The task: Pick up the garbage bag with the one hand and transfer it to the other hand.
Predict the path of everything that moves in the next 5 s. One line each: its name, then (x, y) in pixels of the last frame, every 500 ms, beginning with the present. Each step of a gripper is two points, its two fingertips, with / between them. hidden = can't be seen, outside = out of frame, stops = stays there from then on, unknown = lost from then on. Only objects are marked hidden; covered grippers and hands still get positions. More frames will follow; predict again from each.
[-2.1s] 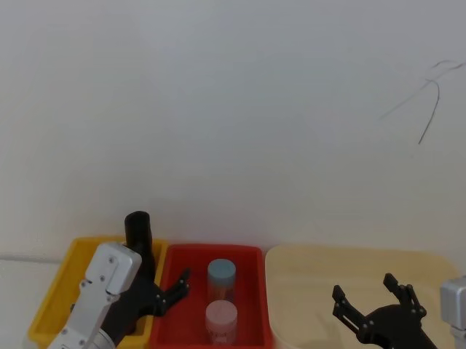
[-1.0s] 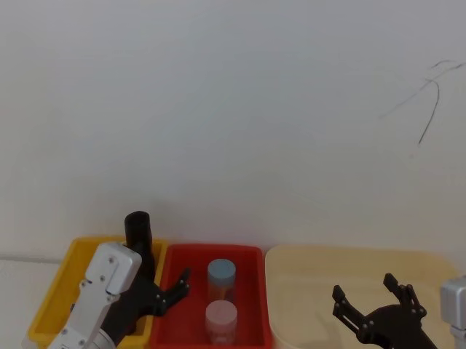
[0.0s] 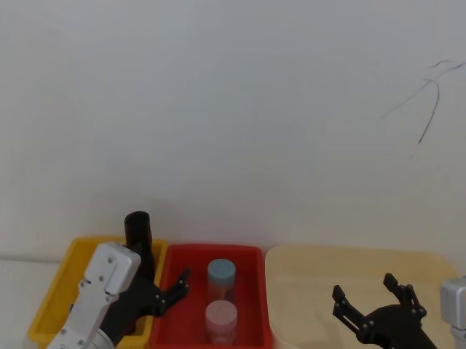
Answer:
robot's left gripper: (141, 246)/(186, 272) (128, 256)/(172, 283) (97, 265)/(140, 291) (84, 267)/(125, 292) (81, 265)/(121, 288) (77, 263)/(117, 283) (80, 261)/(119, 280) (92, 258)/(130, 276) (107, 253)/(144, 271) (112, 248)/(147, 266) (121, 250)/(142, 261)

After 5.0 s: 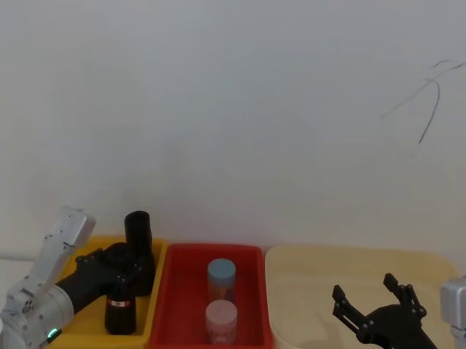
black garbage bag roll: (120, 289) (120, 289) (120, 289) (119, 286) (116, 271) (119, 247) (135, 239) (157, 243) (180, 248) (202, 254) (214, 257)
robot's left gripper: (121, 250)/(142, 261) (122, 250)/(141, 260) (122, 249)/(141, 259) (120, 249)/(140, 259) (112, 229)/(132, 238) (115, 204)/(135, 213) (132, 194)/(152, 204) (160, 197)/(178, 209) (184, 202)/(201, 215) (205, 208)/(223, 221) (217, 211)/(235, 224)
robot's right gripper: (335, 288)/(384, 276) (335, 288)/(384, 276) (335, 288)/(384, 276) (334, 291)/(382, 279) (311, 318)/(354, 301) (293, 330)/(333, 304) (278, 320)/(317, 287) (258, 325)/(295, 290) (244, 322)/(280, 287) (231, 318)/(267, 283) (219, 314)/(255, 279)

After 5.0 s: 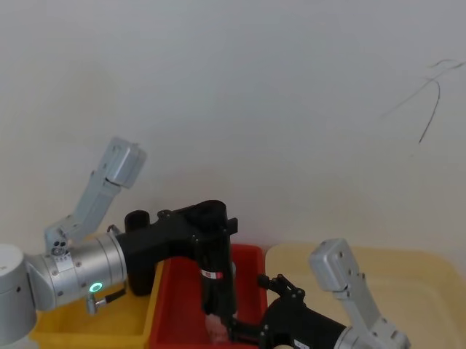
black garbage bag roll: (214, 257) (224, 260) (226, 262) (227, 262) (228, 261) (236, 257) (247, 252) (258, 247) (301, 245) (339, 249) (353, 260)
robot's left gripper: (217, 211)/(235, 224) (228, 214)/(245, 227) (232, 216)/(249, 230) (232, 216)/(249, 230) (232, 216)/(250, 230) (231, 214)/(252, 231) (224, 211)/(256, 237) (216, 209)/(248, 234) (192, 199)/(224, 221) (163, 195)/(198, 213) (136, 198)/(175, 213)
robot's right gripper: (219, 314)/(255, 279) (214, 305)/(249, 270) (211, 298)/(245, 265) (210, 294)/(242, 265) (217, 286)/(234, 271) (218, 285)/(234, 271) (226, 279)/(243, 266) (245, 271)/(262, 260) (288, 264)/(305, 256) (326, 270)/(344, 264) (341, 278)/(360, 273)

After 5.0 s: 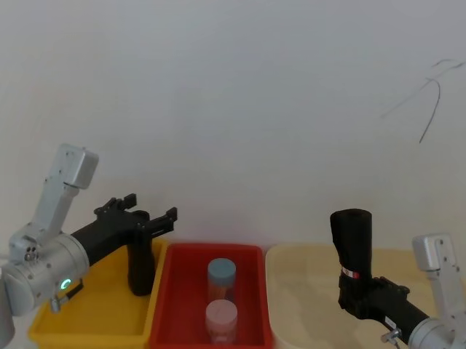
black garbage bag roll: (353, 260) (330, 302) stops
robot's left gripper: (136, 198)/(175, 213) (120, 204)/(161, 217) (115, 205)/(157, 218) stops
robot's right gripper: (341, 278)/(360, 273) (339, 285)/(373, 275) (333, 288)/(373, 276) (299, 290)/(335, 272) (274, 285)/(308, 261) (257, 289)/(290, 262) (236, 302)/(269, 272) (224, 310)/(255, 279) (215, 319)/(245, 287) (207, 323)/(237, 291) (204, 327)/(233, 294)

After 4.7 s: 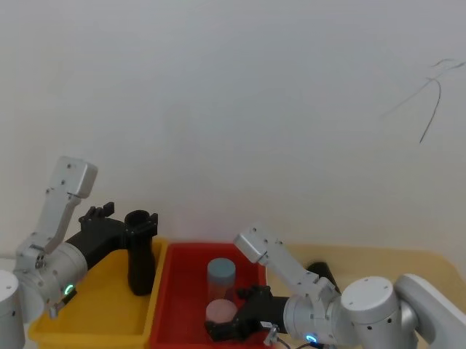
pink-lidded jar: (221, 324) (221, 324) (222, 322) (223, 315) (240, 281) (285, 257) (336, 255) (382, 280) (395, 303) (394, 313) (394, 313)
robot's left gripper: (113, 206)/(155, 219) (113, 206)/(155, 219) (113, 206)/(155, 219) (113, 206)/(155, 219) (113, 206)/(155, 219) (113, 206)/(155, 219) (113, 206)/(155, 219) (113, 206)/(155, 219) (113, 206)/(155, 219) (116, 206)/(157, 219) (138, 206)/(177, 223)
robot's right gripper: (206, 326)/(235, 293) (204, 329)/(232, 296) (207, 326)/(226, 304) (208, 321)/(227, 299) (224, 279)/(246, 261) (267, 239)/(291, 226) (326, 245)/(353, 237) (368, 271)/(396, 265) (388, 287)/(428, 280) (388, 284)/(432, 276) (371, 266)/(415, 255)

